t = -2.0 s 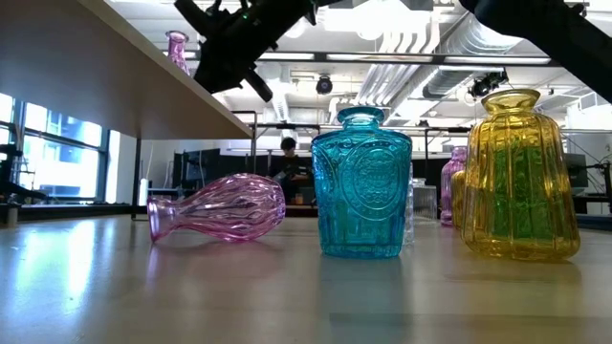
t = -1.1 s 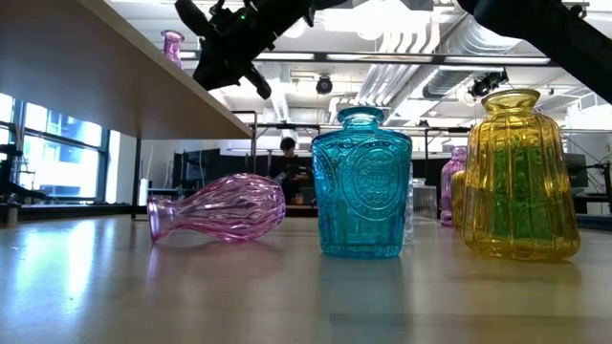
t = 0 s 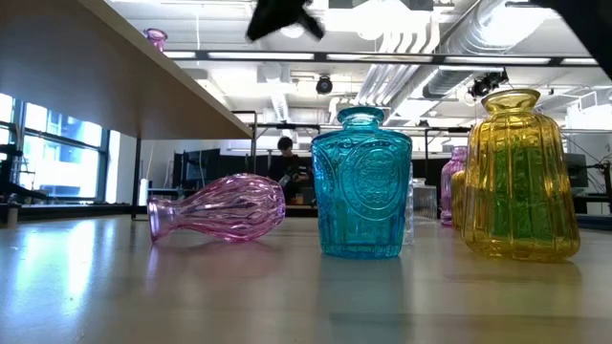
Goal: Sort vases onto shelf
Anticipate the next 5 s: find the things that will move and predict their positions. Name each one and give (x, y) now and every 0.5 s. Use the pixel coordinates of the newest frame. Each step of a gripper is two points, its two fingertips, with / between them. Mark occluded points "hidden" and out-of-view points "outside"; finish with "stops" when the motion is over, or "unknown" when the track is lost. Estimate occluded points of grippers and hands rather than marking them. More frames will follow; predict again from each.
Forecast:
robot's right gripper: (249, 39)/(249, 39) (314, 37)/(315, 38) (356, 21)/(361, 30) (425, 65)/(432, 69) (479, 64)/(491, 77) (453, 52)/(462, 70) (390, 93)/(396, 114) (381, 123)/(385, 141) (368, 145)/(372, 163) (376, 157)/(380, 174) (370, 183)/(374, 194)

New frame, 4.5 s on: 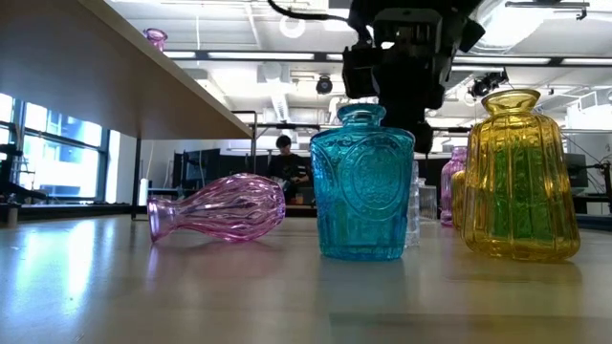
clear square glass vase: (394, 202) hidden hidden hidden hidden hidden hidden hidden (312, 212) stops
robot's right gripper: (376, 157)/(380, 174) (370, 183)/(374, 194) (365, 186)/(365, 187) (368, 185)/(369, 191) (369, 183)/(370, 194) (368, 182)/(369, 194) (363, 170)/(363, 185) (357, 177)/(360, 189) (384, 204)/(388, 215) (390, 181)/(387, 200) (379, 143)/(368, 161)

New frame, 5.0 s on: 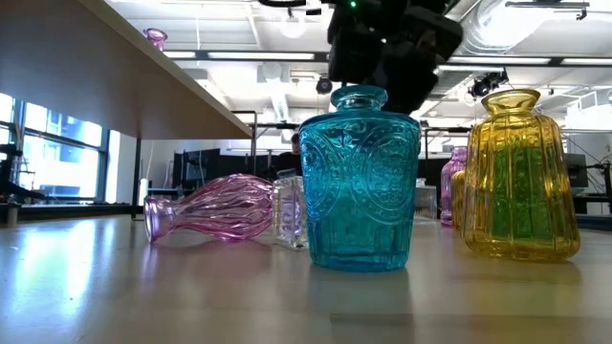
robot's left gripper: outside outside outside outside outside (273, 20)/outside (254, 43)/(267, 21) (246, 100)/(256, 83) (268, 54)/(281, 32) outside outside
robot's right gripper: (379, 143)/(368, 161) (358, 110)/(356, 111) (342, 74)/(340, 77) (346, 69)/(333, 86) (402, 148)/(368, 157) (411, 164)/(374, 178) (391, 171)/(369, 176) (395, 149)/(370, 173) (395, 137)/(366, 168) (378, 151)/(352, 186) (396, 203)/(365, 226)

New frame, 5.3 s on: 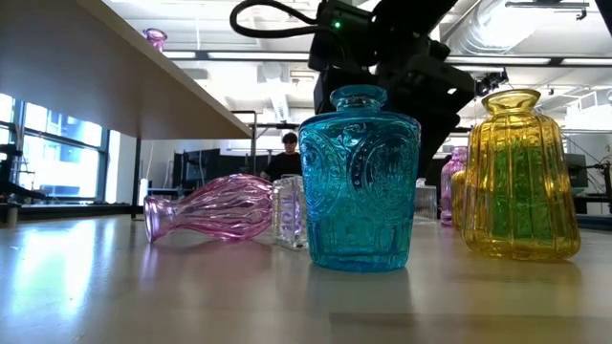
clear square glass vase: (312, 212) (312, 212) (314, 212) (318, 212) (336, 213) (389, 208) (332, 146) (303, 65) (265, 30) (221, 26) (192, 30)
large yellow ribbed glass vase: (518, 180) (518, 180) (518, 180) (536, 180) (551, 180) (557, 180) stops
robot's left gripper: outside outside outside outside outside outside outside outside outside outside (198, 6)/outside
robot's right gripper: (396, 204)/(363, 225) (385, 202)/(359, 219) (388, 219)/(371, 228) (403, 238)/(387, 244) (411, 235)/(397, 243) (437, 230)/(427, 235) (389, 144)/(381, 150) (355, 75)/(350, 84) (290, 42)/(289, 53) (253, 28)/(252, 40) (215, 40)/(215, 52)

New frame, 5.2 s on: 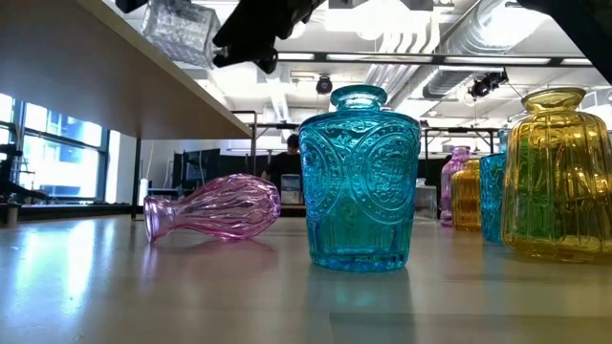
clear square glass vase: (184, 33) (182, 45) (180, 58) (182, 66) (199, 54) (193, 55) (187, 63) stops
robot's left gripper: (196, 13)/outside (191, 27)/(200, 10) (180, 46)/(191, 29) (176, 46)/(188, 30) (163, 57)/(173, 41) (159, 59)/(169, 41) (161, 55)/(171, 36) (160, 53)/(170, 34) (164, 22)/outside (165, 4)/outside outside
robot's right gripper: (217, 44)/(217, 56) (213, 53)/(214, 64) (214, 68)/(215, 78) (209, 60)/(210, 71) (191, 9)/(193, 20) (179, 35)/(181, 44) (180, 52)/(183, 60) (183, 50)/(185, 59) (183, 37)/(188, 57) (186, 23)/(191, 42) (221, 24)/(228, 36)

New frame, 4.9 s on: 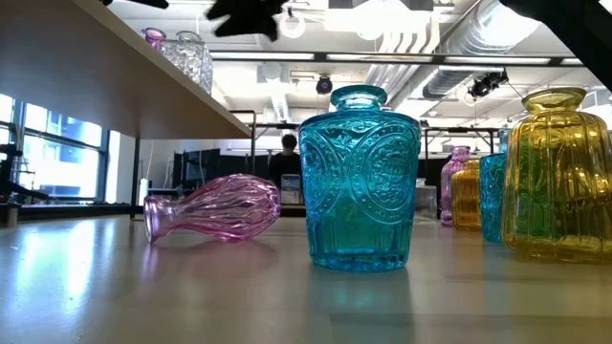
clear square glass vase: (186, 67) (186, 67) (186, 67) (186, 67) (172, 65) (148, 62) hidden hidden hidden hidden hidden
robot's left gripper: outside (145, 1)/outside outside outside outside outside outside outside stops
robot's right gripper: (208, 19)/(215, 33) (241, 67)/(241, 68) (231, 73)/(231, 73) (227, 76)/(227, 76) (199, 77)/(199, 77) (171, 64)/(171, 64) (162, 53)/(162, 53) (141, 41)/(141, 41) (135, 32)/(135, 32) (135, 24)/(135, 24) (116, 2)/(116, 2)

